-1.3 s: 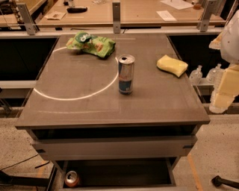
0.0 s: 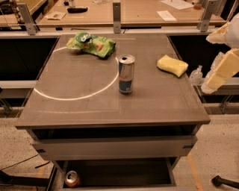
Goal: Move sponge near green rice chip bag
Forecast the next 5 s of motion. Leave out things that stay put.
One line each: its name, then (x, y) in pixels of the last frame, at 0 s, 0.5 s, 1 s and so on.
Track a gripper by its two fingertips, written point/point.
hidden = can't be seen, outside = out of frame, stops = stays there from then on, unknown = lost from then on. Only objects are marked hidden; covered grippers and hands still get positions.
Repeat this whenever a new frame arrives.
robot gripper: (206, 91)/(208, 39) (199, 89)/(206, 42) (192, 87)/(204, 44) (184, 82)/(201, 43) (175, 78)/(193, 45) (171, 75)/(189, 45) (171, 73)/(187, 46) (172, 75)/(187, 48) (173, 78)/(186, 52) (170, 79)/(182, 57) (170, 78)/(179, 59)

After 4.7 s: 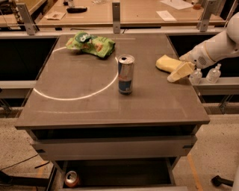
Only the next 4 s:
yellow sponge: (171, 65) (170, 65) (169, 65) (167, 58) (163, 51) (156, 46) (144, 44) (131, 47) (121, 50)
robot gripper: (170, 79)/(180, 58) (170, 77)/(178, 59) (170, 74)/(176, 60) (170, 68)/(175, 53) (167, 61)/(172, 45) (161, 57)/(165, 40) (148, 54)/(152, 38) (135, 57)/(138, 44) (125, 60)/(127, 48)

